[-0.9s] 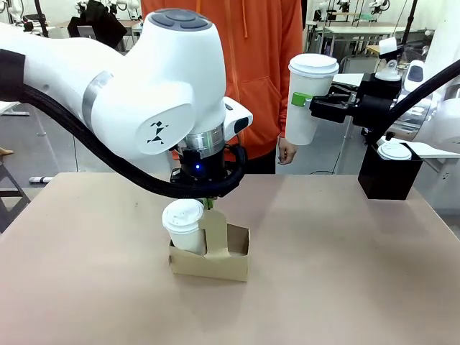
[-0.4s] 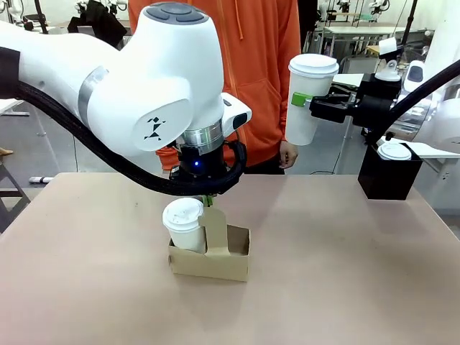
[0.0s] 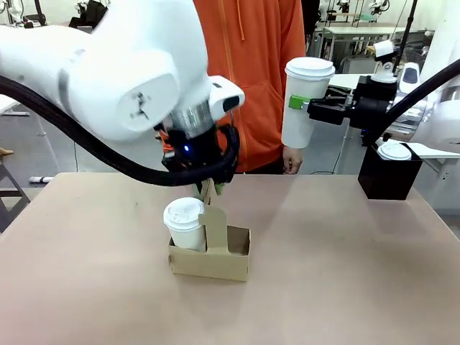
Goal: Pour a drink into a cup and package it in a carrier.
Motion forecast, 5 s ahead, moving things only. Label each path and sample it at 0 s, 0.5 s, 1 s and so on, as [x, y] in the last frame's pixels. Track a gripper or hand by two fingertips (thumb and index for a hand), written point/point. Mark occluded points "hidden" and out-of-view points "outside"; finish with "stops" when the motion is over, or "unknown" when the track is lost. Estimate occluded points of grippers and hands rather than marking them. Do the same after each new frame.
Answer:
white lidded paper cup: [304, 102] [281, 134] [274, 151] [261, 166] [244, 181] [239, 198] [238, 213] [238, 226] [236, 235] stops
hand on the left: outside [183, 180]/[177, 185] [192, 175]/[187, 179] [199, 172]/[193, 176] [203, 172]/[198, 175] [204, 172]/[199, 175] [204, 172]/[199, 175] [202, 172]/[197, 175] [202, 172]/[197, 175] [203, 172]/[198, 175] [205, 171]/[201, 175]
robot's left gripper: [229, 191]/[195, 189] [199, 161]/[168, 156] [131, 176]/[123, 159] [129, 181]/[122, 162] [124, 180]/[119, 158] [121, 181]/[122, 154] [118, 182]/[119, 155] stops
robot's right gripper: [298, 91]/[290, 100] [269, 124]/[275, 130] [257, 147]/[266, 159] [257, 149]/[267, 161] [229, 167]/[243, 181] [219, 190]/[234, 204] [221, 204]/[236, 220] [221, 219]/[237, 237] [221, 218]/[240, 240] [240, 209]/[257, 231] [299, 191]/[307, 209]

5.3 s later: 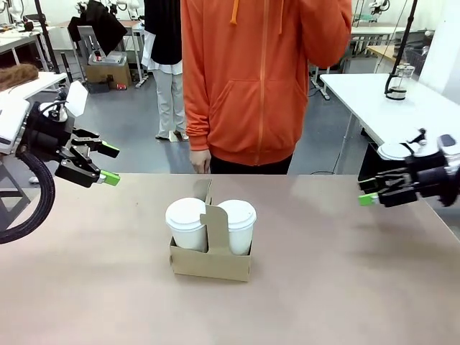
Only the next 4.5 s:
white lidded paper cup: [236, 234] [236, 234] [236, 234] [236, 234] [272, 197] [317, 151] [361, 104] [408, 86] [420, 85] hidden
white lidded paper cup: [189, 232] [189, 232] [189, 232] [189, 232] [232, 194] [286, 145] [339, 97] [384, 87] [401, 86] [403, 86]
brown cardboard cup carrier: [211, 243] [211, 243] [211, 243] [211, 243] [250, 205] [299, 158] [348, 110] [395, 92] [411, 90] [412, 90]
hand on the left: [207, 171]/[203, 175] [209, 166]/[207, 170] [217, 169]/[215, 173] [218, 139]/[214, 149] [259, 115]/[255, 125] [310, 92]/[308, 100] [361, 70]/[360, 76] [409, 63]/[413, 66] [427, 60]/[431, 61] [426, 57]/[430, 55]
robot's right gripper: [354, 188]/[354, 201] [381, 190]/[377, 200] stops

